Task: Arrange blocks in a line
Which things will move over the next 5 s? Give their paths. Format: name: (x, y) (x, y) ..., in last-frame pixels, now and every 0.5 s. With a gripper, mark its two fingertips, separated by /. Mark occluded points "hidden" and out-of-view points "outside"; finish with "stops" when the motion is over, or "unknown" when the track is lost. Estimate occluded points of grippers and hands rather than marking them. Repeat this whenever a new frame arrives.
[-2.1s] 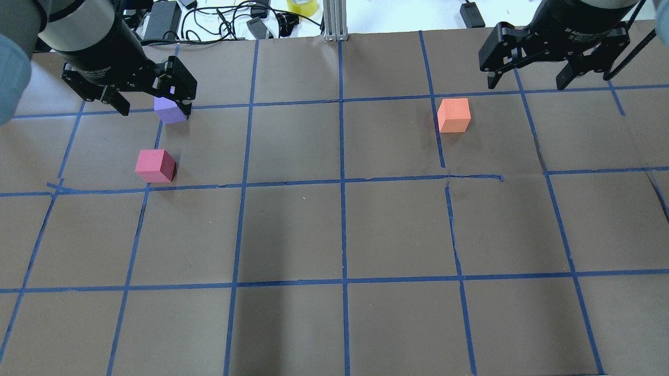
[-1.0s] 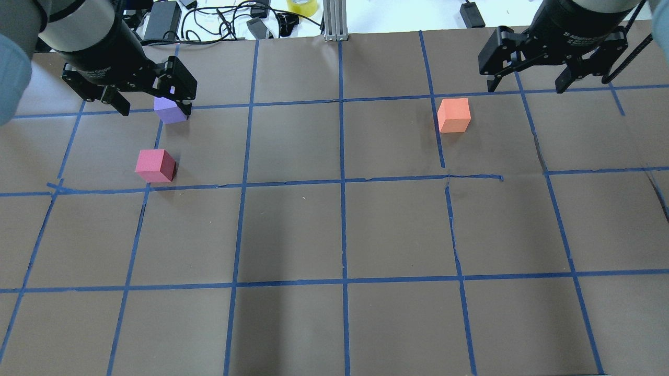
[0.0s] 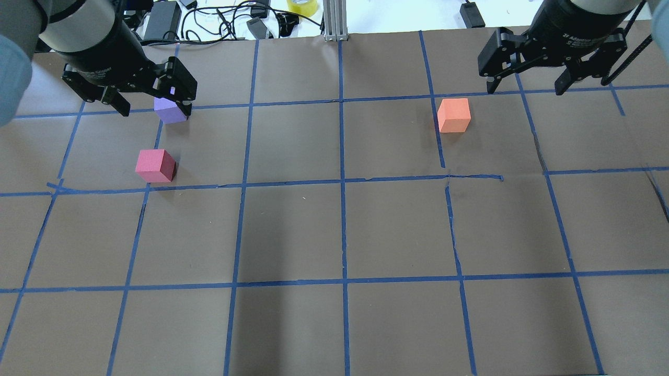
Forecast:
orange block: (454, 115) (454, 115) (454, 115) (454, 115) (454, 115) (446, 111) (438, 107) (424, 104) (365, 115) (329, 122) (326, 123)
robot's left gripper: (131, 112)/(188, 111) (132, 112)/(188, 111) (132, 112)/(188, 111) (132, 112)/(188, 111) (131, 112)/(188, 111) (132, 112)/(188, 111) (132, 112)/(188, 110) (130, 111)/(186, 109) (118, 108)/(175, 106) (104, 111)/(161, 107) (101, 112)/(158, 108)
robot's right gripper: (492, 87)/(555, 89) (491, 77)/(552, 78) (472, 67)/(522, 67) (452, 87)/(492, 86) (442, 108)/(478, 107) (439, 116)/(473, 114) (444, 115)/(467, 114) (413, 104)/(436, 103) (351, 116)/(373, 116) (319, 123)/(340, 123) (316, 125)/(340, 124)

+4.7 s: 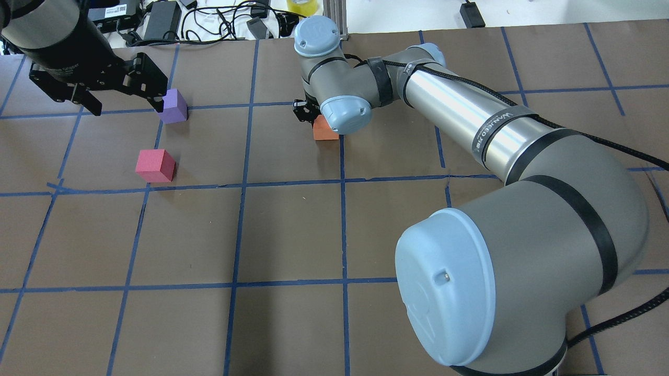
orange block: (326, 123) (325, 123) (325, 123) (325, 123) (325, 123) (325, 123) (325, 123) (324, 124) (319, 117) (294, 109) (242, 110)
robot's left gripper: (103, 112)/(160, 108) (101, 112)/(158, 109) (113, 113)/(168, 110) (170, 104)/(221, 100) (244, 106)/(287, 103) (290, 115)/(327, 109) (303, 117)/(338, 110) (307, 124)/(339, 118) (312, 123)/(332, 119) (293, 99)/(313, 96) (243, 89)/(263, 84)
robot's right gripper: (318, 124)/(339, 124) (315, 124)/(341, 123) (332, 97)/(371, 96) (403, 77)/(452, 74) (458, 106)/(515, 103) (462, 109)/(520, 106) stops

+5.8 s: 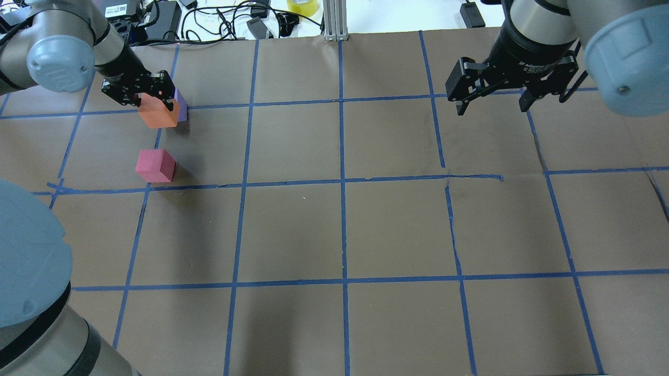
orange block: (159, 111) (158, 117) (158, 123) (159, 128) (160, 133) (162, 135) stops
robot's left gripper: (151, 111)/(172, 107) (148, 121)/(167, 120) (150, 124)/(169, 123) (150, 128)/(169, 127) (152, 133)/(171, 132) (155, 137)/(173, 135) (150, 137)/(176, 134) (131, 127)/(165, 124) (117, 107)/(158, 108) (133, 97)/(185, 101) (158, 99)/(214, 103)

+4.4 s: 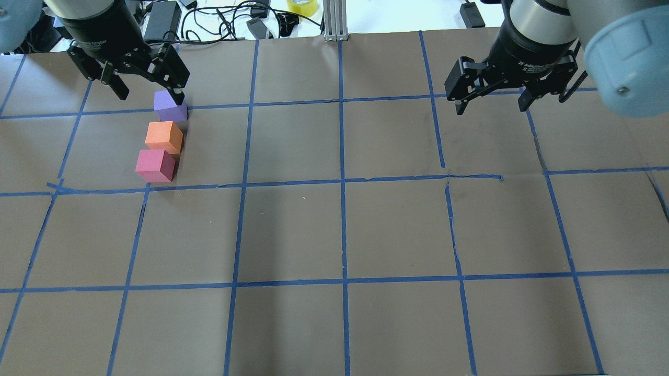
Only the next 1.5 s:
robot's left gripper: (128, 98)/(178, 102) (158, 99)/(213, 103) (157, 91)/(214, 95) (156, 88)/(212, 92)

